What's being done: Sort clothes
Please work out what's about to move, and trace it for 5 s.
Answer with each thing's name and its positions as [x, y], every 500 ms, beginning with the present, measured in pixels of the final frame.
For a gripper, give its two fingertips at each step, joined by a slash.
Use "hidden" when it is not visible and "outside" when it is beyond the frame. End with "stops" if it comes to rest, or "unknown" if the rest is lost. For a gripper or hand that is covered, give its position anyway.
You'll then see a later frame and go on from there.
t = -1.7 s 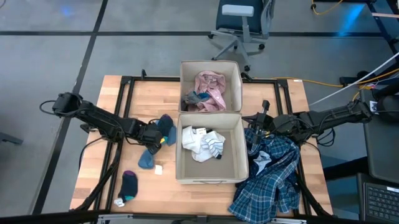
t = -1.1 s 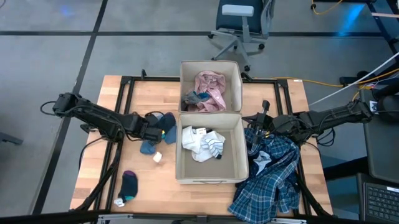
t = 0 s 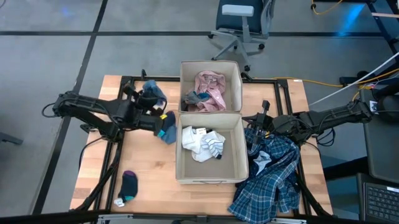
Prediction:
blue sock with white tag: [153, 95] [186, 83] [200, 87] [204, 92] [203, 94] [202, 97] stops
robot's left gripper: [151, 87]/[151, 87] [176, 72]/[176, 72] [197, 74]/[197, 74] [201, 85]/[202, 85] [201, 83]/[202, 86] [175, 83]/[178, 90] [158, 115]/[161, 121] [164, 134]/[167, 140] [166, 134]/[169, 139] [165, 136]/[167, 138] [166, 141]/[167, 142]

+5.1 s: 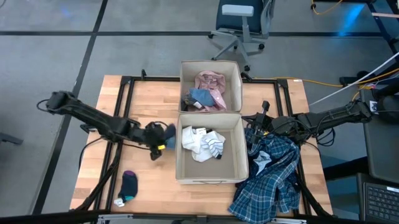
blue sock: [170, 138] [166, 116] [171, 100] [186, 91] [201, 82] [200, 84] stops
robot's left gripper: [166, 143]/[167, 143] [162, 124]/[162, 125] [162, 93]/[162, 94] [186, 83]/[186, 84] [196, 80]/[196, 81] [191, 79]/[194, 86] [167, 108]/[169, 115] [161, 133]/[163, 139] [164, 142]/[166, 149] stops

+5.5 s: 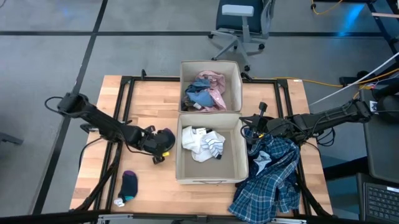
black sock with purple toe: [166, 141] [163, 129] [173, 95] [194, 86] stops
robot's left gripper: [163, 145]/[163, 145] [162, 124]/[162, 124] [169, 90]/[169, 91] [190, 81]/[190, 81] [196, 79]/[197, 81] [192, 81]/[196, 88] [179, 106]/[180, 113] [160, 143]/[161, 150] [145, 170]/[147, 176] [132, 182]/[135, 188] [132, 182]/[134, 186]

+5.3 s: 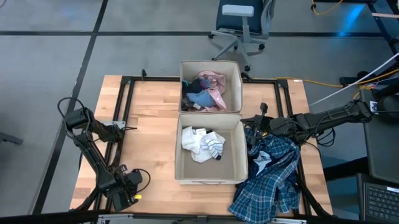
black sock with white tag: [128, 186] [136, 176] [160, 140] [184, 103] [187, 86] [189, 88] stops
robot's left gripper: [133, 184]/[133, 185] [142, 179]/[142, 179] [163, 145]/[163, 145] [180, 101]/[180, 101] [184, 78]/[185, 79] [184, 78]/[187, 83] [177, 104]/[177, 110] [175, 112]/[176, 119] stops
robot's right gripper: [240, 120]/[240, 120] [240, 120]/[241, 120] [241, 120]/[241, 120] [241, 120]/[241, 120] [241, 120]/[241, 120] [241, 120]/[241, 120] [242, 119]/[242, 119] [250, 114]/[250, 114] [263, 124]/[263, 124] [276, 143]/[277, 143] [271, 144]/[275, 137]

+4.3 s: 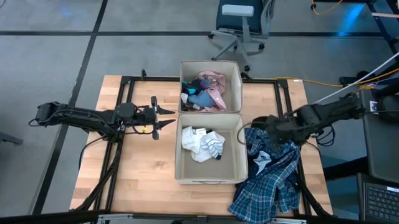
blue plaid garment: [268, 175] [268, 175] [268, 175] [268, 175] [268, 175] [267, 170] [269, 155] [275, 134] [282, 102] [281, 76] [265, 70]
robot's right gripper: [272, 139]/[272, 139] [276, 145]/[278, 142] [267, 144]/[273, 137] [263, 149]/[267, 141] [262, 145]/[263, 142] [267, 127]/[267, 126] [269, 105]/[269, 104] [282, 79]/[283, 79] [298, 49]/[298, 49] [319, 17]/[320, 16] [280, 33]/[281, 32]

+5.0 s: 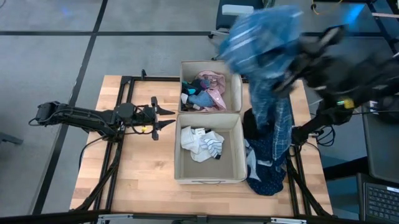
blue plaid garment: [265, 70] [235, 103] [223, 123] [223, 127] [224, 128] [224, 129] [224, 129] [226, 132] stops
robot's right gripper: [280, 33]/[281, 32] [216, 81]/[216, 80] [207, 121]/[207, 120] [208, 146]/[208, 145] [210, 148]/[210, 143] [217, 132]/[215, 121] [212, 104]/[213, 95] [207, 134]/[205, 124] [204, 141]/[202, 131] [223, 141]/[223, 129] [258, 139]/[261, 129]

